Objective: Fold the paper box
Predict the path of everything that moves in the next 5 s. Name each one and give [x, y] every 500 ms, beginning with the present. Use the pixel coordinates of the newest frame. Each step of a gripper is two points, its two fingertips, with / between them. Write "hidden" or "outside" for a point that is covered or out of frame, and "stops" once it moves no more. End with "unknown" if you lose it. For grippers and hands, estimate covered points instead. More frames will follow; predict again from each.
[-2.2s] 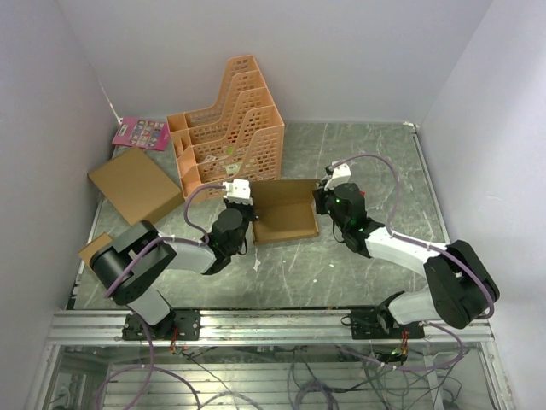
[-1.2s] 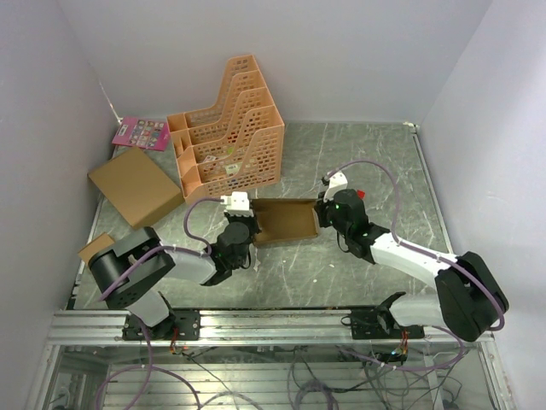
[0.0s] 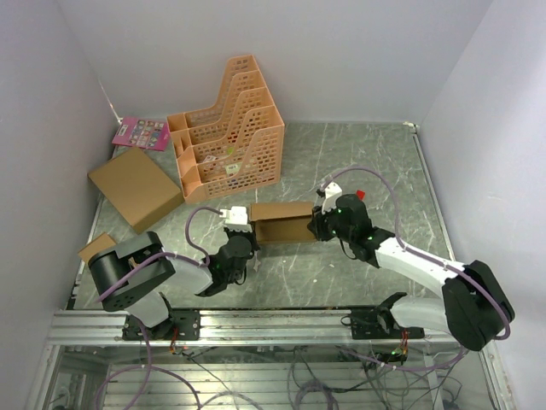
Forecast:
brown cardboard box: [284, 223] [286, 222] [288, 223] [290, 225] [295, 226] stops
robot's left gripper: [256, 222]/[256, 222] [258, 223]/[258, 223] [259, 223]/[259, 223] [260, 224]/[260, 224] [264, 225]/[264, 225] [262, 230]/[270, 232] [253, 227]/[265, 232] [272, 229]/[273, 229] [271, 235]/[272, 236] stops
robot's right gripper: [308, 226]/[313, 223] [308, 230]/[321, 219] [316, 245]/[320, 228] [317, 211]/[318, 209] [311, 213]/[311, 212] [310, 220]/[310, 219] [310, 225]/[310, 224] [310, 226]/[310, 226] [310, 229]/[311, 228] [317, 231]/[317, 230] [321, 237]/[321, 237]

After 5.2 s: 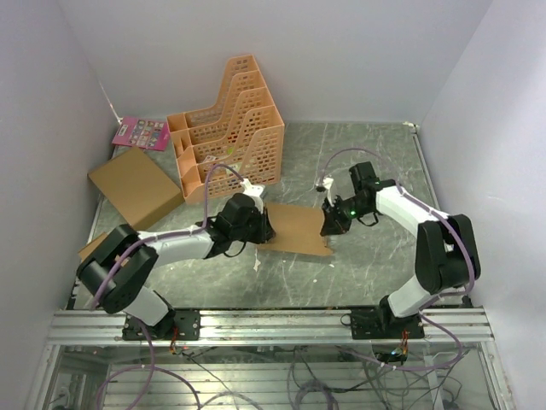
robot's left gripper: [273, 233]/[274, 234] [251, 229]/[268, 231] [244, 229]/[261, 227] [245, 231]/[261, 228] [253, 237]/[267, 232] [265, 237]/[275, 232] [271, 234]/[275, 231] [270, 233]/[273, 230] [274, 228]/[277, 224] [275, 224]/[278, 217] [272, 227]/[275, 219]
robot's right gripper: [321, 234]/[322, 233] [327, 224]/[334, 222] [324, 229]/[328, 230] [325, 229]/[326, 230] [327, 229]/[328, 230] [327, 229]/[327, 230] [326, 229]/[329, 231] [336, 214]/[343, 210] [318, 232]/[321, 201] [300, 247]/[296, 214] [300, 249]/[299, 218]

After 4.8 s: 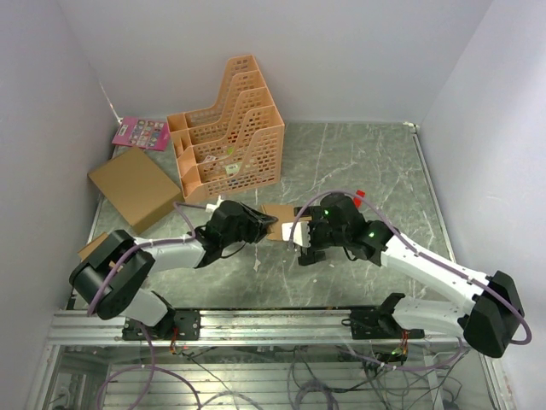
brown cardboard box: [293, 224] [292, 223] [292, 221] [293, 218] [302, 203] [309, 198] [306, 227] [302, 236] stops
robot's left gripper: [273, 226]/[276, 219] [272, 226]/[274, 218] [271, 226]/[273, 218] [270, 229]/[272, 214] [254, 231]/[258, 213] [246, 228]/[256, 221] [244, 228]/[255, 225] [247, 230]/[258, 226] [250, 232]/[261, 228] [247, 231]/[259, 228] [250, 235]/[265, 232]
robot's right gripper: [300, 249]/[298, 217] [297, 242]/[298, 217] [296, 234]/[297, 225] [297, 232]/[298, 223] [303, 219]/[306, 210] [317, 191]/[322, 184] [314, 217]/[316, 218] [310, 223]/[313, 228] [305, 222]/[316, 232] [318, 218]/[336, 223] [335, 211]/[338, 209]

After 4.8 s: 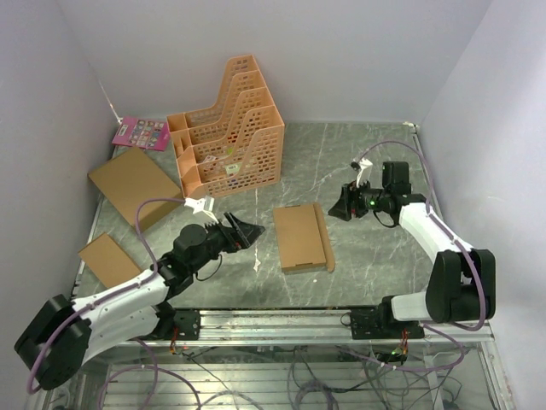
brown cardboard box: [303, 237] [303, 237] [300, 238] [295, 235] [293, 233] stops
robot's left gripper: [247, 231]/[263, 227] [256, 242]/[271, 239] [269, 236]/[281, 234] [273, 220]/[282, 220] [264, 200]/[275, 201] [233, 210]/[252, 215] [240, 221]/[255, 227] [241, 230]/[256, 235] [243, 236]/[258, 238] [248, 239]/[263, 241] [250, 239]/[265, 242]
robot's right gripper: [329, 212]/[339, 206] [325, 234]/[326, 233] [320, 243]/[320, 242] [312, 245]/[312, 244] [313, 234]/[313, 232] [318, 249]/[317, 230] [333, 281]/[323, 254] [314, 280]/[311, 271] [310, 277]/[307, 269] [306, 273]/[305, 266] [308, 266]/[308, 262]

